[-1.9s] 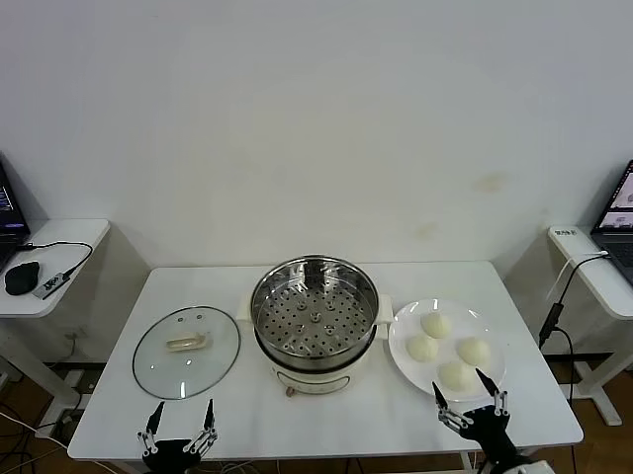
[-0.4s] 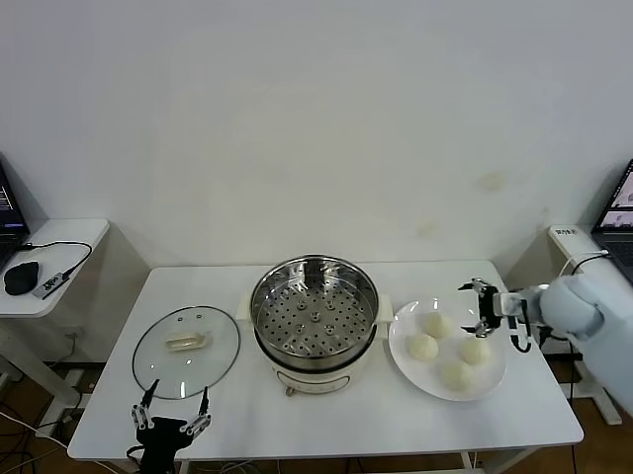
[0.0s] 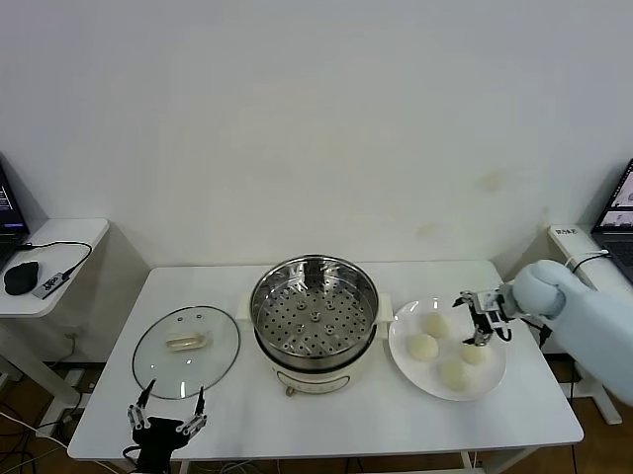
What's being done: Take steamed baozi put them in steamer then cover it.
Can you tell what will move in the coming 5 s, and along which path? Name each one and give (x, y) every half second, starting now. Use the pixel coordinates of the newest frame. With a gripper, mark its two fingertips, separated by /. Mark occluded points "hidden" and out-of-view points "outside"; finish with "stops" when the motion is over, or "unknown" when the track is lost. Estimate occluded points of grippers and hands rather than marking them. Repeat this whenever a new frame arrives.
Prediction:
white baozi: (436, 324) (436, 324) (436, 324) (436, 324) (442, 310) (408, 288) (365, 263) (322, 267) (309, 282) (309, 288) (310, 289)
robot's left gripper: (155, 382)/(202, 389) (148, 382)/(195, 389) (145, 382)/(192, 389) (144, 382)/(192, 388) (146, 376)/(194, 383) (153, 371)/(200, 380) (148, 368)/(196, 373) (139, 367)/(188, 369) (134, 368)/(183, 368) stops
robot's right gripper: (454, 312)/(463, 345) (441, 311)/(451, 342) (438, 313)/(447, 341) (440, 316)/(446, 336) (447, 299)/(453, 320) (430, 253)/(437, 276) (360, 239)/(372, 262) (309, 264)/(327, 282) (303, 280)/(324, 293) (300, 284)/(328, 297) (307, 264)/(338, 284)

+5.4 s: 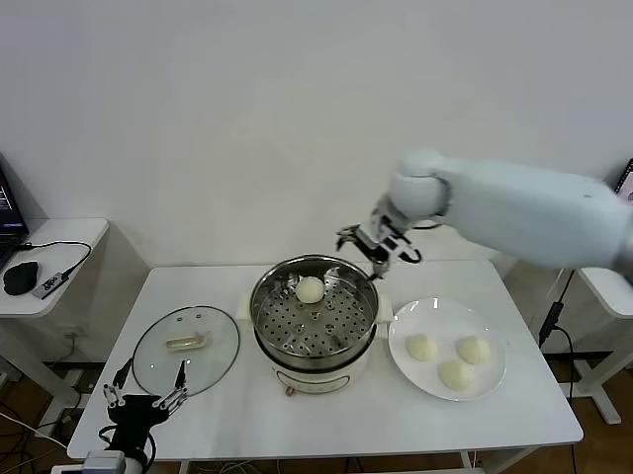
white baozi: (422, 347) (422, 347) (422, 347) (422, 347) (428, 335) (433, 324) (405, 312) (355, 300) (308, 294) (290, 307) (280, 315)
robot's left gripper: (133, 360)/(183, 363) (134, 356)/(184, 360) (133, 359)/(183, 363) (129, 360)/(179, 364) (128, 361)/(178, 365) (129, 359)/(179, 363) (136, 351)/(185, 357) (130, 346)/(180, 351) stops
robot's right gripper: (360, 256)/(384, 288) (431, 291)/(447, 327) (440, 322)/(452, 358) (422, 330)/(432, 364) (419, 335)/(427, 361) (428, 322)/(435, 346) (427, 273)/(434, 298) (362, 261)/(366, 288) (304, 288)/(307, 314) (281, 304)/(283, 329) (297, 288)/(305, 322)

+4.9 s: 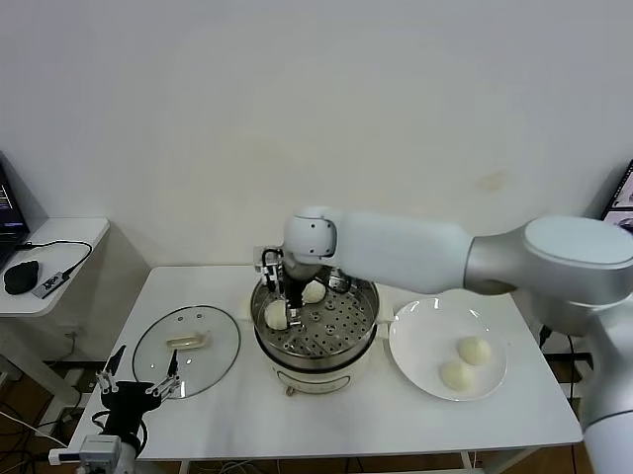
white baozi: (456, 374) (456, 374) (456, 374) (456, 374) (456, 374) (456, 374) (439, 342) (418, 303) (397, 263) (334, 296) (314, 325)
robot's left gripper: (125, 347)/(176, 351) (132, 347)/(182, 352) (139, 352)/(188, 357) (139, 358)/(188, 364) (136, 360)/(185, 365) (137, 358)/(185, 364) (138, 357)/(186, 362) (142, 351)/(190, 357) (136, 350)/(185, 356) (127, 351)/(177, 355) (125, 355)/(175, 359)
robot's right gripper: (289, 293)/(295, 328) (362, 274)/(377, 309) (454, 309)/(472, 346) (467, 348)/(484, 385) (461, 359)/(476, 396) (456, 364)/(466, 394) (460, 353)/(469, 378) (458, 295)/(465, 321) (390, 254)/(399, 281) (323, 294)/(339, 318) (302, 322)/(326, 338)

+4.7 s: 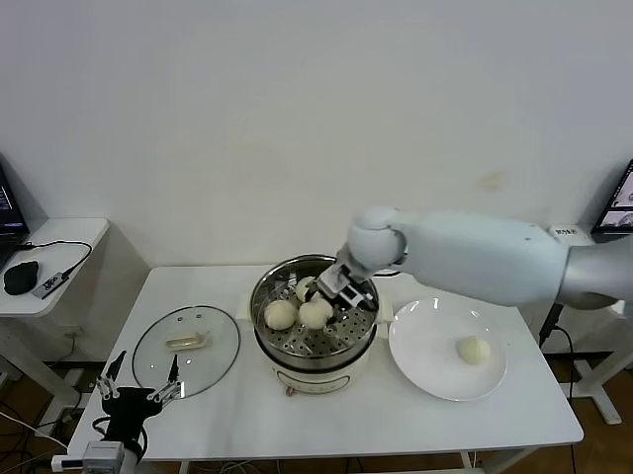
white baozi: (315, 313) (313, 333) (315, 338) stops
white baozi: (474, 350) (474, 350) (474, 350) (474, 350) (474, 350) (474, 350) (474, 350) (474, 350) (473, 341) (470, 318) (447, 280)
robot's left gripper: (126, 352)/(176, 356) (126, 356)/(176, 359) (128, 356)/(178, 359) (128, 350)/(178, 354) (133, 347)/(183, 352) (141, 351)/(190, 358) (137, 354)/(186, 360) (134, 355)/(183, 361) (134, 355)/(183, 362) (135, 353)/(184, 359) (136, 350)/(185, 356)
robot's right gripper: (308, 307)/(328, 328) (303, 329)/(329, 343) (303, 329)/(336, 344) (318, 287)/(351, 309) (403, 265)/(425, 298) (464, 306)/(478, 341) (481, 330)/(492, 365) (477, 332)/(486, 365) (472, 337)/(479, 364) (479, 330)/(485, 353) (452, 268)/(458, 294)

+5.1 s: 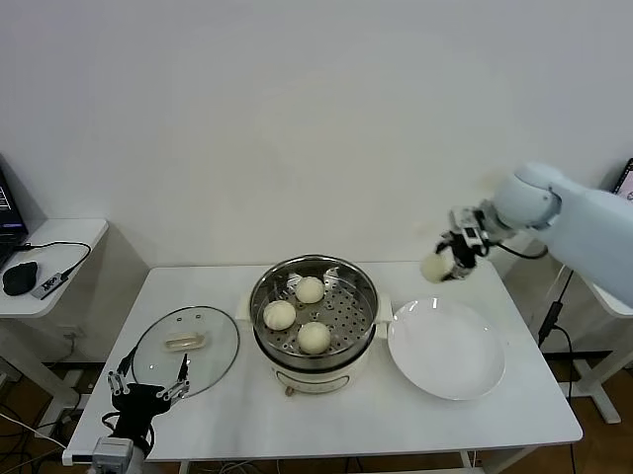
white baozi: (436, 268) (361, 274) (342, 306) stops
robot's left gripper: (137, 349)/(186, 356) (135, 350)/(185, 356) (132, 350)/(182, 355) (134, 350)/(183, 355) (133, 350)/(183, 355) (132, 351)/(181, 355) (136, 354)/(184, 359) (141, 344)/(176, 364) (167, 335)/(181, 359) (177, 320)/(184, 344) (180, 308)/(186, 333)
robot's right gripper: (439, 258)/(444, 283) (366, 263)/(371, 290) (346, 295)/(350, 321) (348, 296)/(352, 321) (349, 280)/(353, 315) (357, 259)/(348, 296) (393, 246)/(363, 273) (518, 309)/(474, 313) (567, 355)/(517, 351) (579, 373)/(528, 367) (581, 381)/(529, 375)

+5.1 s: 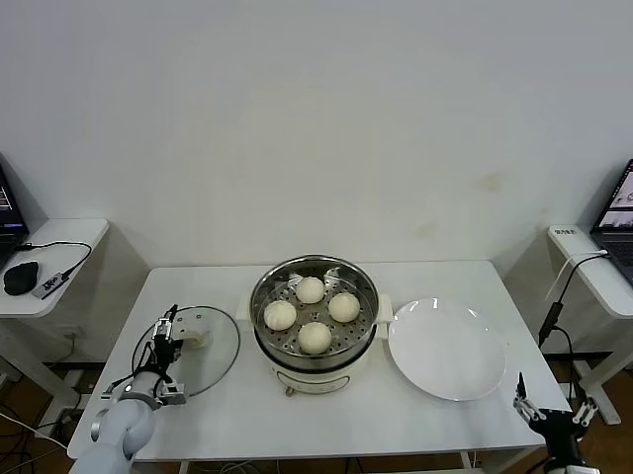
glass lid with cream handle: (186, 353) (174, 343) (163, 333) (151, 324) (180, 298) (253, 298) (297, 301) (307, 304) (315, 306) stops
robot's left gripper: (179, 307)/(186, 331) (179, 312)/(184, 327) (179, 318)/(180, 320) (150, 295)/(151, 297) (165, 259)/(167, 262) (245, 258)/(245, 261) (297, 261)/(298, 264) (314, 263)/(315, 266) (313, 267)/(313, 269) (314, 267)/(314, 271) (316, 263)/(320, 284)
robot's right gripper: (580, 383)/(529, 377) (577, 386)/(526, 381) (576, 386)/(525, 380) (567, 381)/(517, 377) (549, 378)/(501, 377) (526, 379)/(482, 380) (514, 382)/(471, 386) (514, 385)/(471, 389) (511, 386)/(469, 390) stops

